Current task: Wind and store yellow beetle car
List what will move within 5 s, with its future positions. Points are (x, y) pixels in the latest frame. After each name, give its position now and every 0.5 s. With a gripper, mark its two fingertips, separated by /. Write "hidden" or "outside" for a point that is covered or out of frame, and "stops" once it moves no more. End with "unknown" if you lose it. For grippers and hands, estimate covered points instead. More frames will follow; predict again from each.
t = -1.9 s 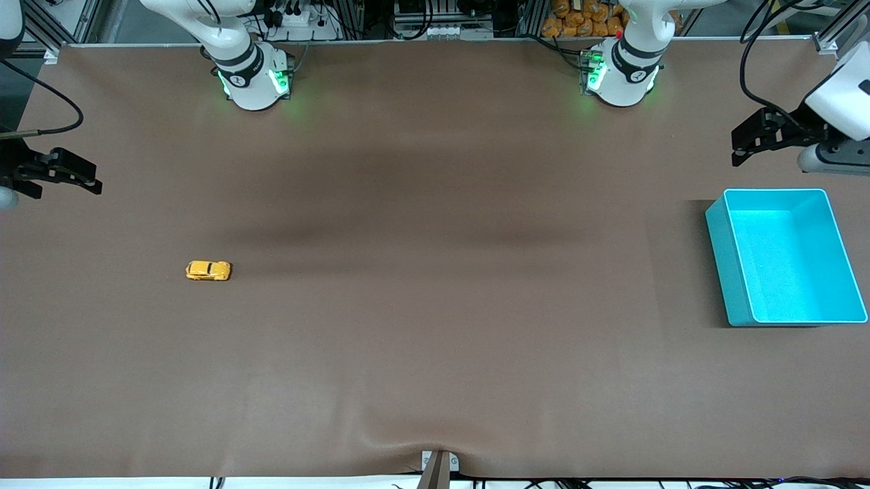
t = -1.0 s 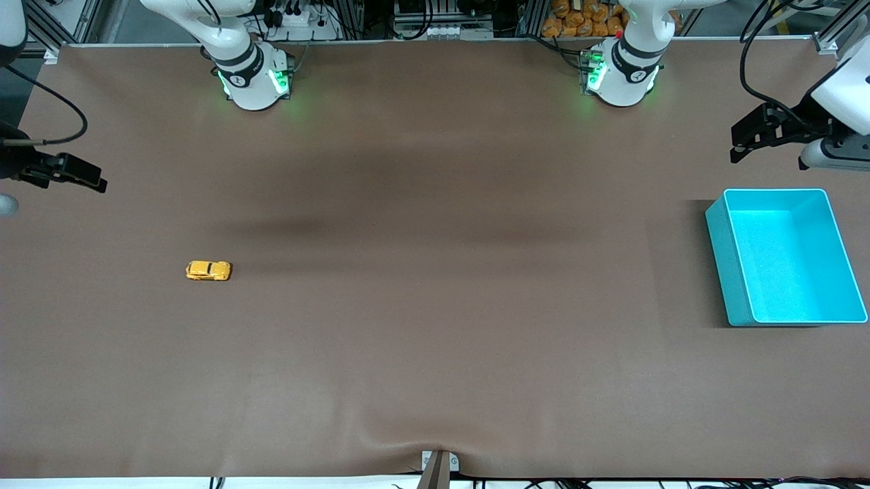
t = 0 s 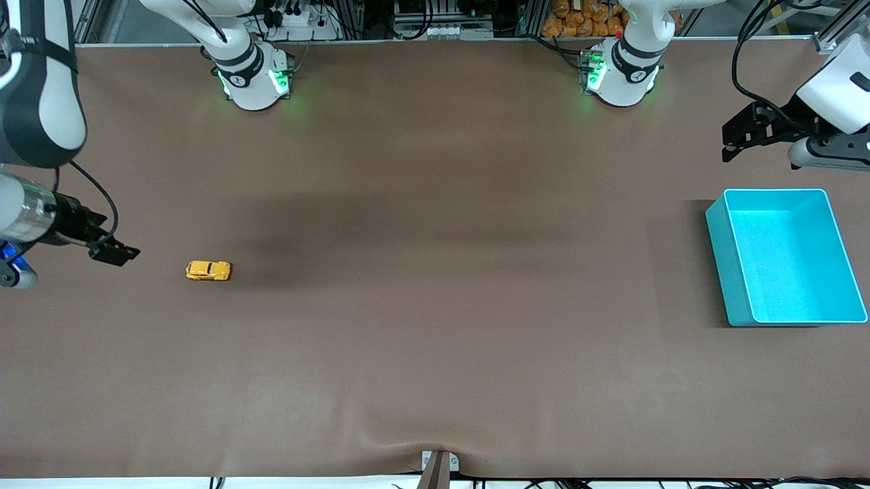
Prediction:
robot's left gripper: (727, 157)/(789, 163) (727, 157)/(789, 163) (729, 157)/(791, 164) (739, 160)/(801, 165) (747, 162)/(809, 166) stops
robot's right gripper: (105, 222)/(135, 253) (137, 241)/(148, 281) (167, 254)/(165, 295) (188, 257)/(184, 295) (197, 257)/(194, 292) (194, 258)/(191, 290) (199, 259)/(195, 290) (200, 259)/(196, 287) (202, 257)/(199, 280) stops

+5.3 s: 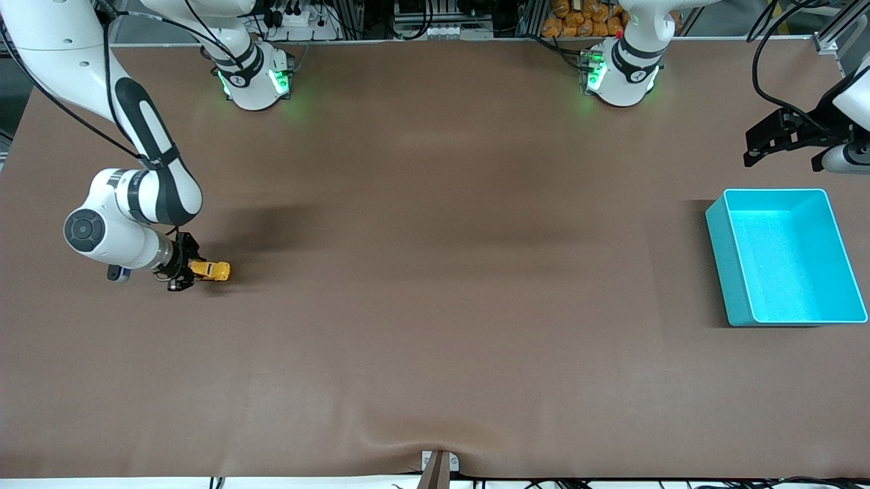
yellow toy beetle car: (208, 270) (207, 270) (200, 270) (178, 271) (157, 273) (148, 273) (161, 273) (251, 269) (421, 254) (568, 233) (684, 213)
robot's right gripper: (202, 261)/(200, 275) (201, 261)/(199, 275) (193, 262)/(191, 276) (175, 263)/(173, 276) (150, 264)/(148, 277) (139, 264)/(136, 278) (139, 256)/(136, 283) (72, 228)/(65, 271) (78, 229)/(79, 272) (90, 233)/(101, 274) (84, 223)/(106, 262)

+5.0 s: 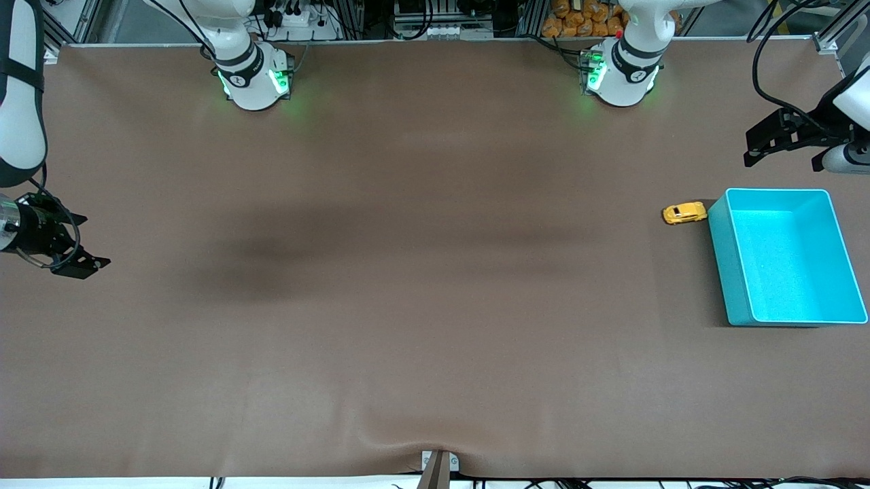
robot's left gripper: (749, 162)/(811, 166) (747, 162)/(809, 166) (747, 162)/(809, 166) (754, 169)/(814, 171) (752, 185)/(808, 182) (703, 204)/(746, 186) (712, 206)/(743, 180) (710, 217)/(726, 183) (698, 230)/(702, 194) (696, 230)/(695, 195) (691, 237)/(687, 205)
robot's right gripper: (85, 223)/(106, 262) (92, 227)/(116, 265) (97, 227)/(127, 258) (81, 188)/(119, 210) (60, 160)/(102, 176) (65, 160)/(108, 175) (73, 166)/(119, 179) stops

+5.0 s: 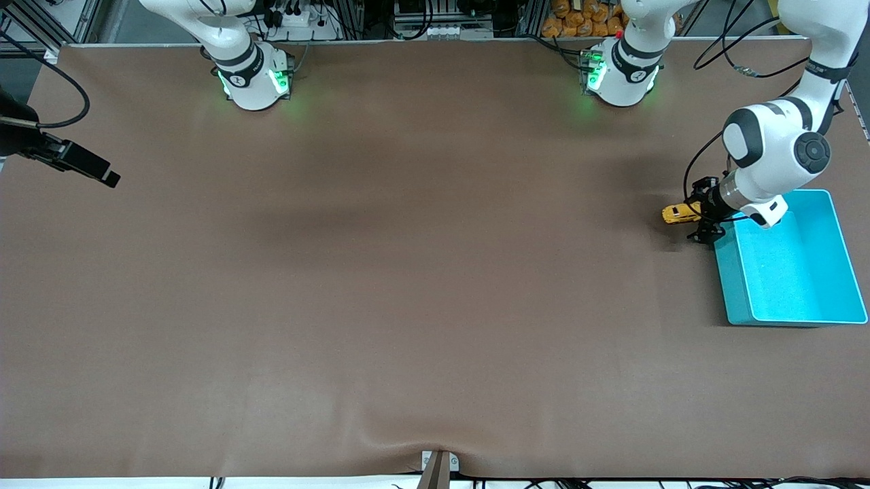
yellow toy beetle car: (684, 213) (687, 212) (687, 212) (687, 212) (687, 212) (681, 217) (688, 228) (713, 243) (765, 254) (798, 254) (810, 258)
robot's left gripper: (692, 237)/(688, 204) (689, 235)/(685, 203) (690, 231)/(687, 200) (689, 228)/(686, 197) (689, 228)/(686, 203) (684, 227)/(683, 211) (676, 235)/(678, 218) (711, 252)/(716, 234) (759, 262)/(770, 245) (793, 257)/(810, 246) (800, 260)/(819, 256)

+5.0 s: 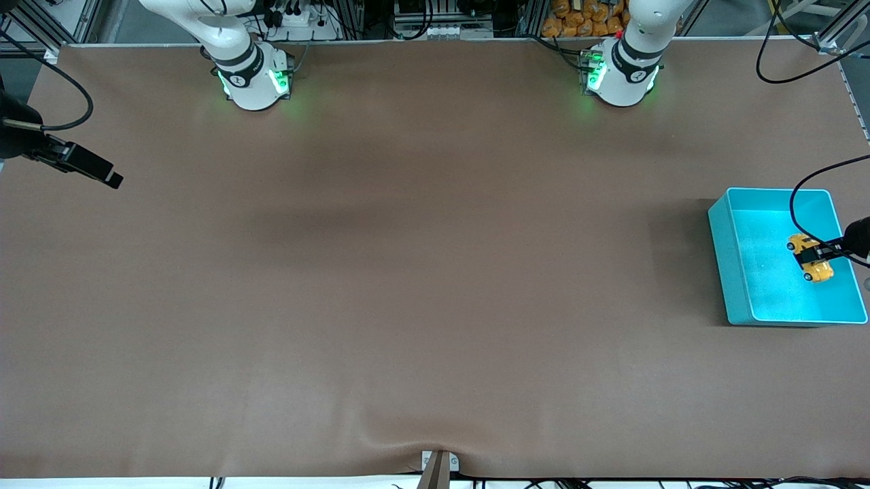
yellow toy beetle car: (810, 258) (800, 263) (783, 268) (776, 270) stops
robot's left gripper: (800, 260)/(819, 255) (788, 265)/(807, 264) (773, 267)/(791, 267) (768, 272)/(798, 274) (797, 276)/(848, 279) (770, 258)/(825, 263) (731, 198)/(791, 201) (728, 157)/(789, 159) (745, 143)/(807, 144) (745, 145)/(806, 146) (736, 144)/(797, 146)

